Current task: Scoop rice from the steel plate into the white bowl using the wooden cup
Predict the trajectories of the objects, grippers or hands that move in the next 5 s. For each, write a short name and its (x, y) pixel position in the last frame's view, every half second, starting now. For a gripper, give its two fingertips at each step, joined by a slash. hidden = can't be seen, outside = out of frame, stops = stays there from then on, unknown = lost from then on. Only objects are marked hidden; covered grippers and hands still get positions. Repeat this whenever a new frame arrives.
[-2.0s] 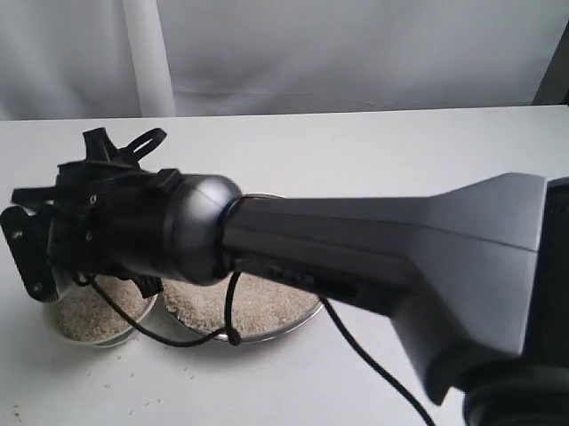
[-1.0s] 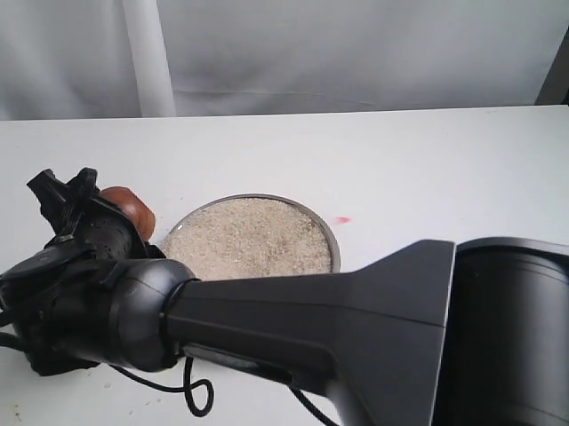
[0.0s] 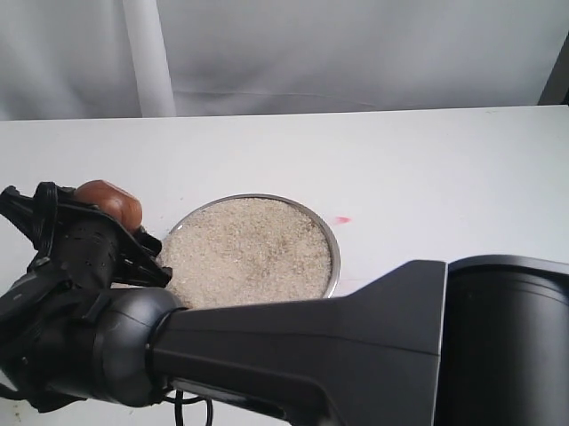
wooden cup: (106, 216) (100, 207) (122, 199) hidden (215, 113) (357, 100) (411, 188) (416, 230) (417, 240) (421, 245) (425, 250)
robot's right gripper: (131, 227)/(67, 193) (126, 214)/(59, 184) (124, 244)/(111, 181) (101, 201)/(141, 139) (194, 128)/(244, 80) (328, 91)/(390, 66) (372, 198)/(425, 185) (377, 240)/(429, 229) (377, 247)/(427, 235) (378, 248)/(435, 231) (375, 243)/(439, 225)

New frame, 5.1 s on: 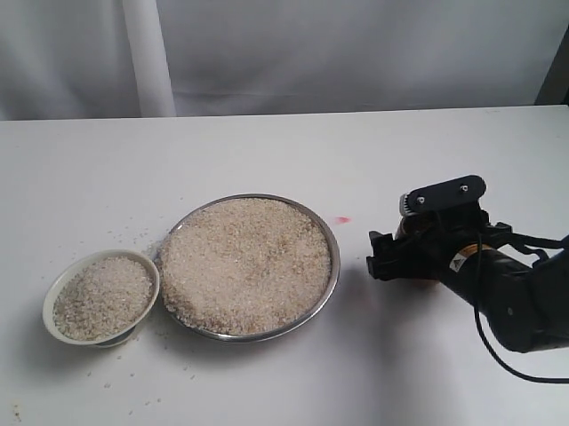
robot's right gripper: (375, 238)/(439, 221) (381, 205)/(451, 185) (450, 178)/(450, 178) (525, 145)/(525, 145) (531, 141)/(531, 141) outside outside outside outside outside outside

